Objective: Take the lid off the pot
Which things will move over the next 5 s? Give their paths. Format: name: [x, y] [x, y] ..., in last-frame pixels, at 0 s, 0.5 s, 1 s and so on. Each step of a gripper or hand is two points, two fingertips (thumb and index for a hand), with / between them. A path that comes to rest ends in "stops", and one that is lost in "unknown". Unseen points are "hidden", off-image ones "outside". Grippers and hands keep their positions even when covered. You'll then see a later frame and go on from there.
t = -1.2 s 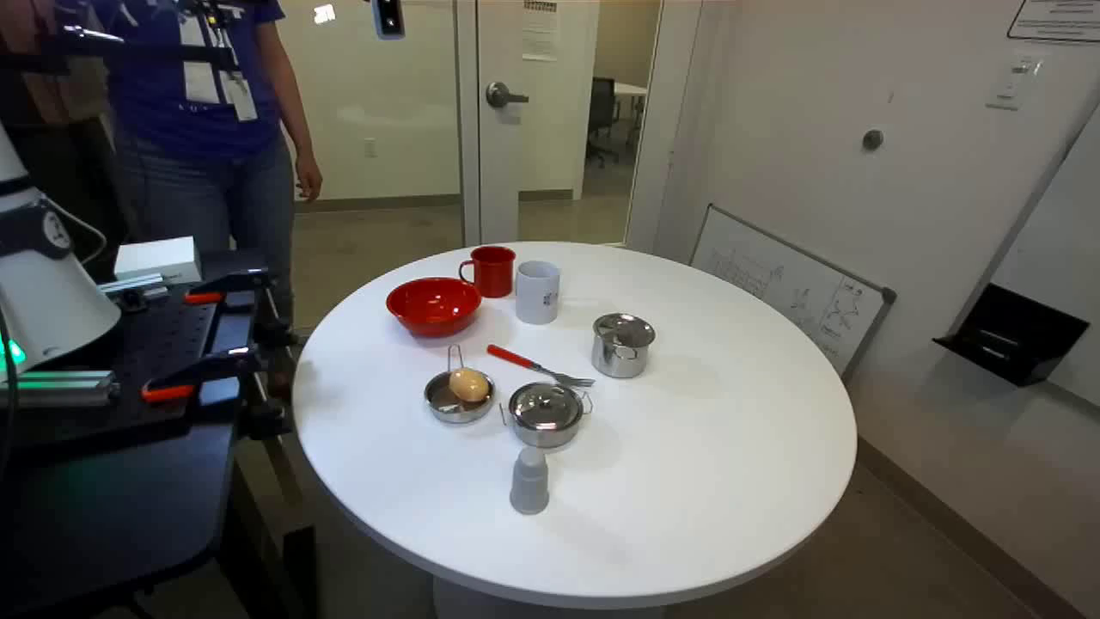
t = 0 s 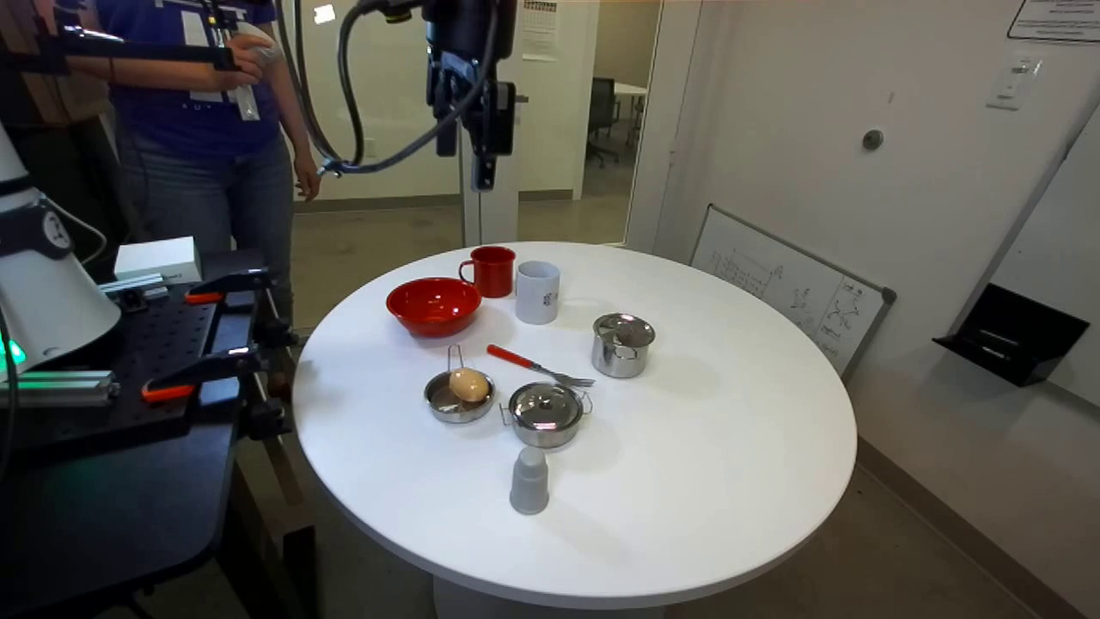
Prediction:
human hand on the left: [263, 41]/[273, 57] [229, 21]/[241, 38] outside [144, 7]/[152, 25] [150, 19]/[158, 48] [156, 28]/[164, 67] [159, 31]/[165, 68] [160, 33]/[165, 69] [152, 26]/[157, 58] [136, 15]/[143, 39] [121, 3]/[129, 19]
gripper: [481, 192]/[448, 160] [520, 230]/[494, 200] [519, 235]/[493, 204] [527, 294]/[506, 256] [534, 345]/[515, 303] [541, 384]/[523, 339] [548, 403]/[531, 358] [553, 412]/[536, 367] [548, 413]/[537, 380] [546, 404]/[543, 395] [556, 400]/[553, 391]

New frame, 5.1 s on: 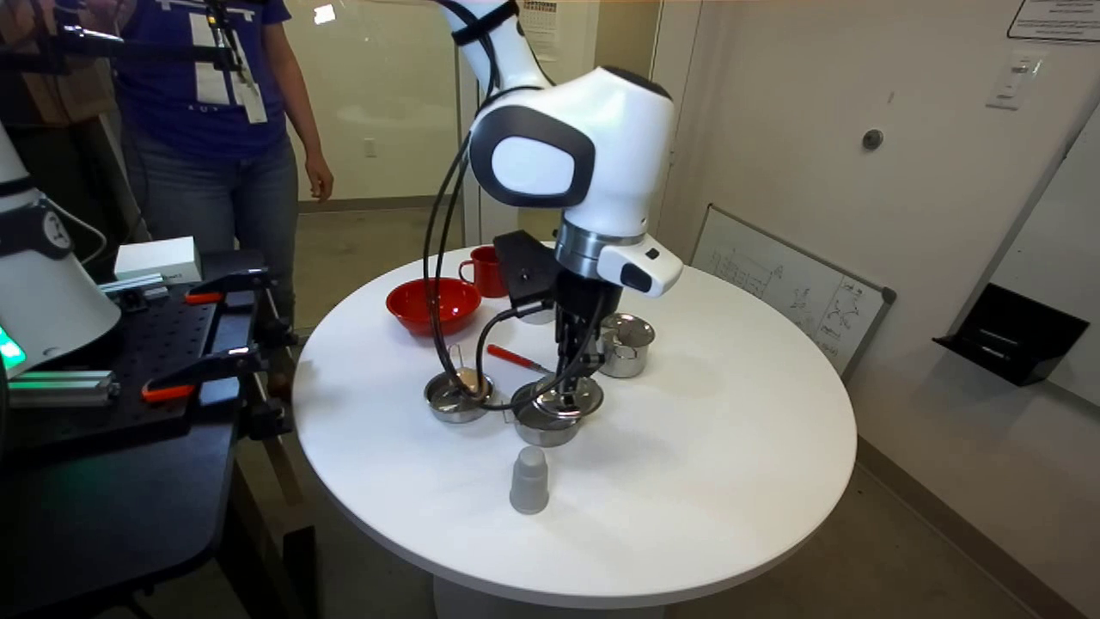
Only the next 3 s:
round steel pot lid: [567, 397] [599, 377] [629, 384] [638, 391] [638, 393] [637, 403] [636, 406]
human hand on the left: [117, 0]/[126, 14] [199, 7]/[212, 24] [248, 28]/[259, 48] [262, 47]/[271, 70] [257, 59]/[265, 81] [232, 48]/[243, 76] [180, 11]/[190, 26]
gripper: [566, 392]/[563, 383] [599, 370]/[594, 362] [631, 381]/[624, 373] [641, 385]/[634, 378] [641, 391]/[633, 384] [656, 397]/[631, 374] [683, 398]/[643, 366]

